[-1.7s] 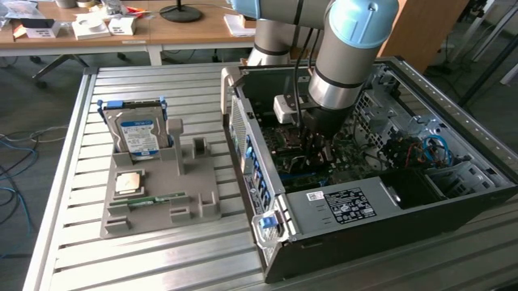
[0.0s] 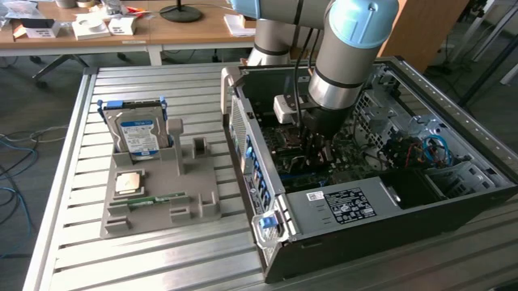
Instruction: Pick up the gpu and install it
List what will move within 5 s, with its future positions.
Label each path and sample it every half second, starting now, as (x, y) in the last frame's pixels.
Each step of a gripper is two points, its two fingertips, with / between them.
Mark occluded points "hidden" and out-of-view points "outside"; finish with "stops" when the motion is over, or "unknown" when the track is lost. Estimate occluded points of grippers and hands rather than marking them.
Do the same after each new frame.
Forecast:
gripper: (299, 161)/(301, 167) (299, 160)/(301, 167) (299, 160)/(301, 167) (299, 160)/(301, 167) (299, 160)/(301, 167) (298, 159)/(302, 168) (298, 158)/(303, 169) (299, 155)/(304, 167) (301, 150)/(305, 162) (303, 145)/(308, 157) (304, 141)/(309, 153)

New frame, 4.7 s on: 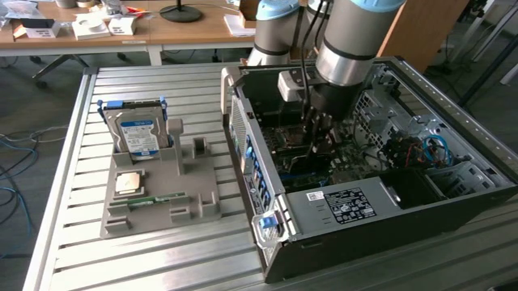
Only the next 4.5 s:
gripper: (303, 143)/(308, 155) (305, 139)/(310, 151) (306, 136)/(311, 148) (307, 133)/(313, 145) (308, 130)/(314, 142) stops

